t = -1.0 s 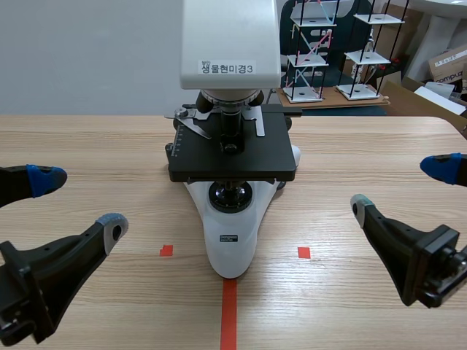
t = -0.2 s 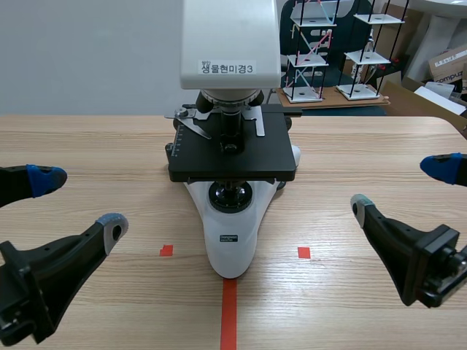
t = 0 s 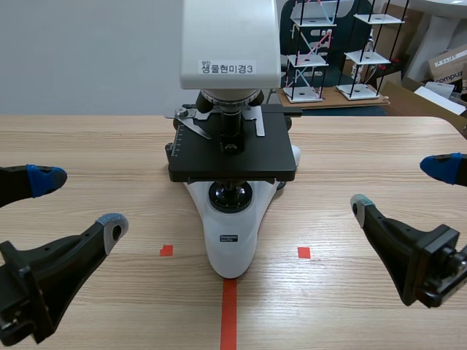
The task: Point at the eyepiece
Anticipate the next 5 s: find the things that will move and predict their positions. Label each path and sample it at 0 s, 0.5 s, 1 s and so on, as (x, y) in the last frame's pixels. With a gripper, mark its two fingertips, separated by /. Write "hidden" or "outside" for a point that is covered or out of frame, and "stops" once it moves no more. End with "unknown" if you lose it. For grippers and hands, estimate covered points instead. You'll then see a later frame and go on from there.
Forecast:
robot's right gripper: (364, 200)/(428, 161) (367, 197)/(426, 162) (417, 137)/(418, 137) outside outside outside outside stops

